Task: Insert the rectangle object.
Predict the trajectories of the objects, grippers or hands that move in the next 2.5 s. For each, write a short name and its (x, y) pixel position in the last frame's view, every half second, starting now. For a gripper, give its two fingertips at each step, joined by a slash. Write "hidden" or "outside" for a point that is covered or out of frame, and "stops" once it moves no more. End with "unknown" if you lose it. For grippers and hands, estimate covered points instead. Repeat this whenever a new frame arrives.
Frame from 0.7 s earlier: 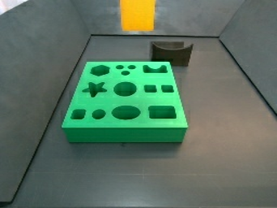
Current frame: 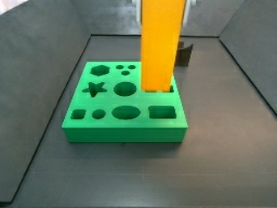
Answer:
orange rectangular block: (160, 41) (170, 55) (181, 69) (178, 74) (174, 79) (173, 89)
robot gripper: (139, 26)/(184, 27) (151, 43)/(193, 45) (163, 61)/(203, 63) (160, 67)/(200, 69) (156, 73)/(195, 75) (156, 87)/(191, 88)

